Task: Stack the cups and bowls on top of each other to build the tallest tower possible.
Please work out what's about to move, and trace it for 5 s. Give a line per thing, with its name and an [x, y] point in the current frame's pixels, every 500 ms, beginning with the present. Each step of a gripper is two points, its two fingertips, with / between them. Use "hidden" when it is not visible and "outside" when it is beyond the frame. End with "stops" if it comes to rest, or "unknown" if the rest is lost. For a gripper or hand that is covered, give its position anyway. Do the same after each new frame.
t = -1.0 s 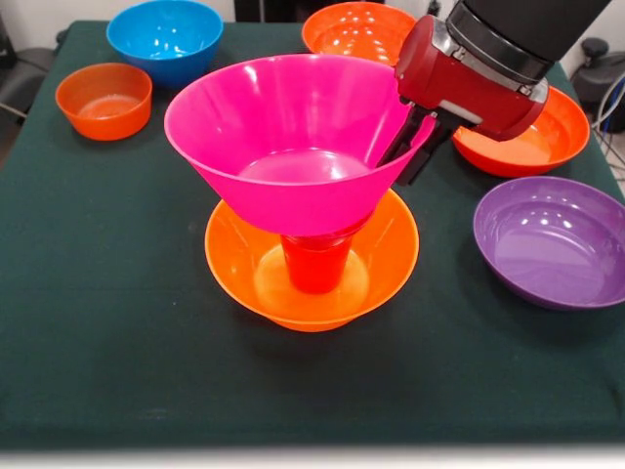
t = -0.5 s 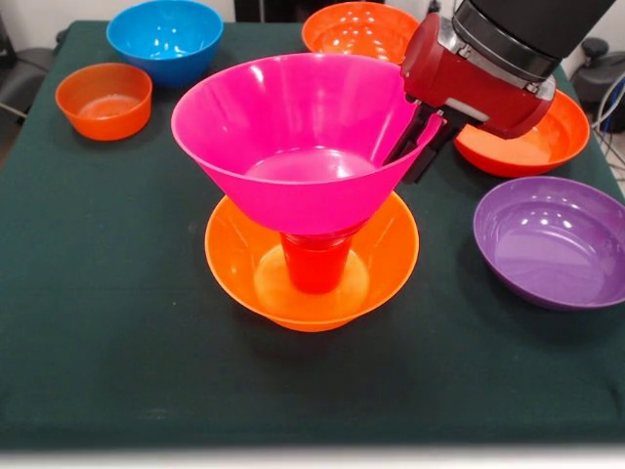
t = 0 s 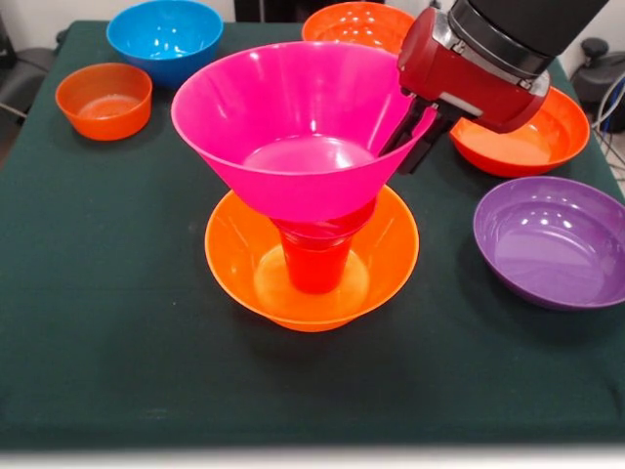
pink bowl: [304, 130] [304, 128] [305, 129] [309, 129] [310, 129] [311, 129] [307, 125] [308, 124] [311, 125] [313, 129] [310, 149]
robot gripper: [383, 155]/[403, 171] [382, 153]/[402, 169] [383, 155]/[403, 170] [386, 155]/[407, 171] [387, 155]/[408, 171] [388, 154]/[409, 170] [384, 151]/[406, 167] [385, 150]/[407, 166] [388, 151]/[409, 167] [390, 151]/[413, 168] [372, 142]/[431, 169]

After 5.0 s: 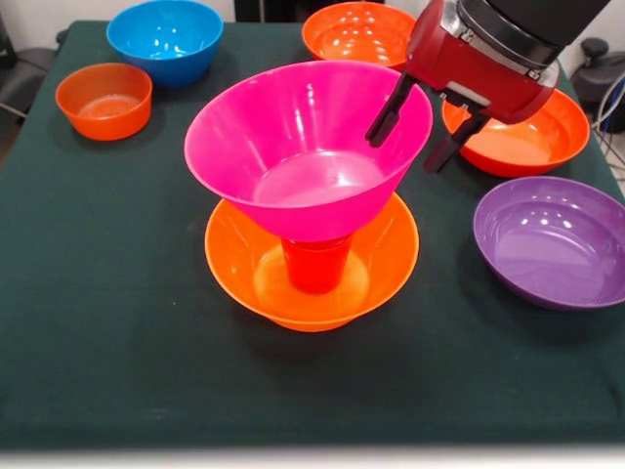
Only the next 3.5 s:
robot gripper: [372, 142]/[431, 169] [379, 139]/[438, 166] [400, 94]/[464, 124] [417, 46]/[488, 78] outside outside outside outside

